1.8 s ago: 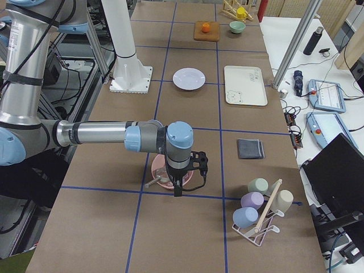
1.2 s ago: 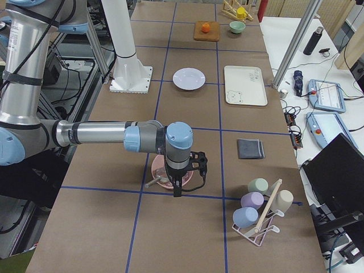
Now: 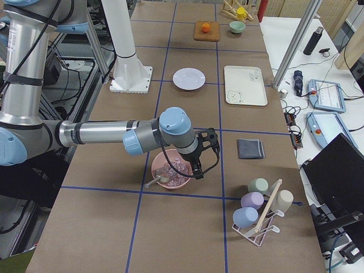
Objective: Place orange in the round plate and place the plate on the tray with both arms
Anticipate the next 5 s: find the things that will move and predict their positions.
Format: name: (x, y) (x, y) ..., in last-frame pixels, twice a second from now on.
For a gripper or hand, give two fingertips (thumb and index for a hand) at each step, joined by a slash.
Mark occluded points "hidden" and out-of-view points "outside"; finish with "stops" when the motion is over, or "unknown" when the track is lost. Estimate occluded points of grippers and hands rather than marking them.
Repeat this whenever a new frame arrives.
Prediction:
orange: (206, 27) (206, 27) (206, 27) (206, 27) (206, 27) (206, 27) (206, 28) (211, 29) (216, 31) (206, 50) (197, 67)
robot's left gripper: outside outside (217, 7)/(214, 12) (210, 16)/(208, 21) (207, 24)/(205, 29) (206, 27)/(204, 32) (207, 29)/(205, 33) (210, 28)/(209, 31) (215, 33)/(215, 37) (209, 50)/(209, 55) (195, 68)/(196, 73)
robot's right gripper: (196, 155)/(201, 175) (199, 145)/(203, 165) (205, 135)/(206, 153) (204, 133)/(204, 149) (203, 133)/(203, 149) (203, 134)/(203, 150) (203, 134)/(203, 150) (203, 132)/(204, 148) (204, 116)/(209, 131) (202, 105)/(202, 121) (203, 95)/(201, 110)

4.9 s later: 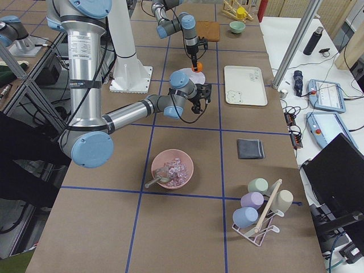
orange: (197, 67) hidden hidden hidden hidden (188, 79) stops
robot's left gripper: (196, 67)/(197, 72) (190, 75)/(190, 81) (189, 74)/(188, 81) (201, 56)/(199, 63) (219, 29)/(217, 36) (220, 11)/(219, 16) outside/(216, 0) outside stops
robot's right gripper: (203, 96)/(201, 111) (203, 90)/(200, 104) (200, 87)/(197, 101) (194, 83)/(190, 97) (188, 77)/(183, 90) (185, 75)/(180, 88) (184, 75)/(179, 88) (183, 77)/(177, 88) (182, 77)/(175, 89) (183, 79)/(177, 90) (184, 81)/(179, 90)

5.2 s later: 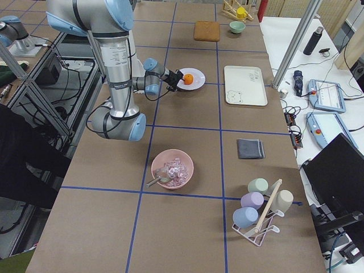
orange: (188, 79) (189, 77) (190, 75) (197, 68) (203, 61) (213, 59) (230, 65) (241, 70) (242, 74) (243, 78) (243, 80)
round white plate: (189, 78) (190, 77) (191, 75) (197, 68) (204, 61) (214, 59) (231, 65) (242, 70) (242, 74) (243, 78) (244, 81)
human hand: outside outside (17, 104)/(14, 108) (28, 130)/(28, 134) (39, 155)/(42, 161) (47, 172)/(52, 179) outside outside outside outside (11, 70)/(15, 75)
robot's right gripper: (184, 81)/(179, 90) (184, 84)/(182, 87) (184, 80)/(183, 82) (186, 73)/(185, 74) (193, 65)/(192, 66) (205, 60)/(204, 61) (224, 65)/(223, 66) (234, 73)/(233, 74) (235, 79)/(234, 80) (234, 77)/(230, 82) (230, 77)/(223, 88)

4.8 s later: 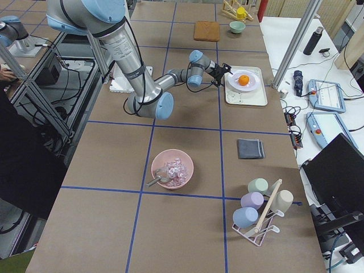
human hand: (11, 70)/(15, 75) (10, 69)/(14, 75) outside outside outside outside (46, 197)/(42, 203) (49, 187)/(45, 195) (38, 226)/(33, 236) outside outside
robot's right gripper: (232, 76)/(225, 86) (230, 82)/(225, 94) (231, 100)/(230, 111) (225, 131)/(230, 145) (207, 161)/(214, 178) (195, 170)/(201, 190) (187, 177)/(192, 197) (190, 173)/(193, 194) stops

